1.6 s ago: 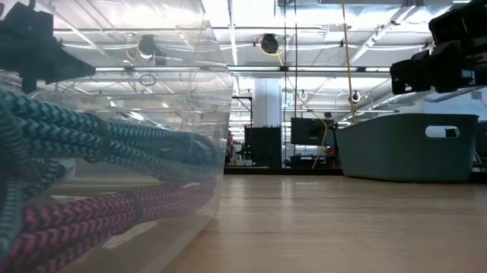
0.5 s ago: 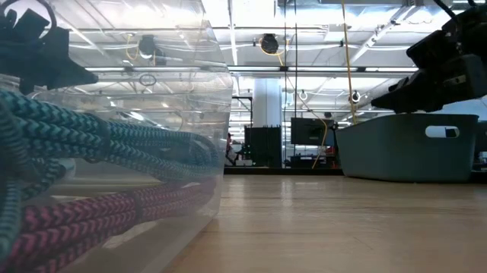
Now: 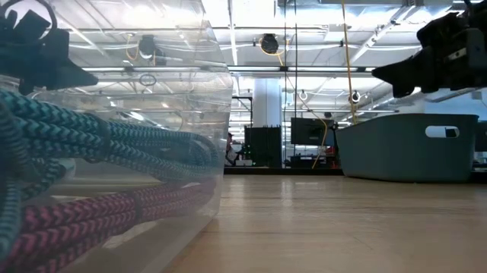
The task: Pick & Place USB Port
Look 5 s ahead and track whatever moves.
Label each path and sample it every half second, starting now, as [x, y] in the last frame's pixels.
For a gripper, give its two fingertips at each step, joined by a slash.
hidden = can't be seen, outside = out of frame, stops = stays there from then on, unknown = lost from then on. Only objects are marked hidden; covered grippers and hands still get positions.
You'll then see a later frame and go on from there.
robot's left gripper: [97, 79]/[98, 79] [96, 83]/[98, 82] [96, 84]/[97, 83] [96, 84]/[98, 83] [96, 84]/[97, 83] [93, 78]/[94, 77] [88, 72]/[88, 71] [92, 43]/[92, 42] [129, 46]/[129, 45] [164, 63]/[163, 61] [145, 84]/[144, 83]
robot's right gripper: [374, 87]/[374, 87] [374, 73]/[374, 73] [373, 71]/[373, 71] [375, 87]/[375, 87] stops

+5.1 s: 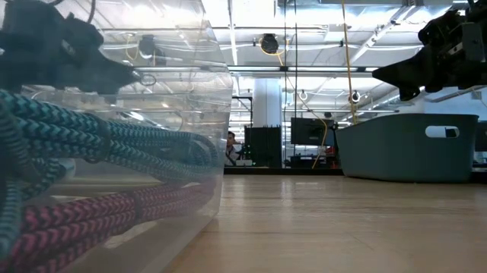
robot's left gripper: [142, 76]/[141, 74] [138, 81]/[137, 79] [129, 54]/[127, 52] [114, 57]/[112, 56] [114, 67]/[112, 66] [120, 87]/[118, 87] [123, 72]/[121, 71] [120, 79]/[119, 77] [127, 83]/[127, 81] [122, 62]/[121, 61] [123, 66]/[122, 64]

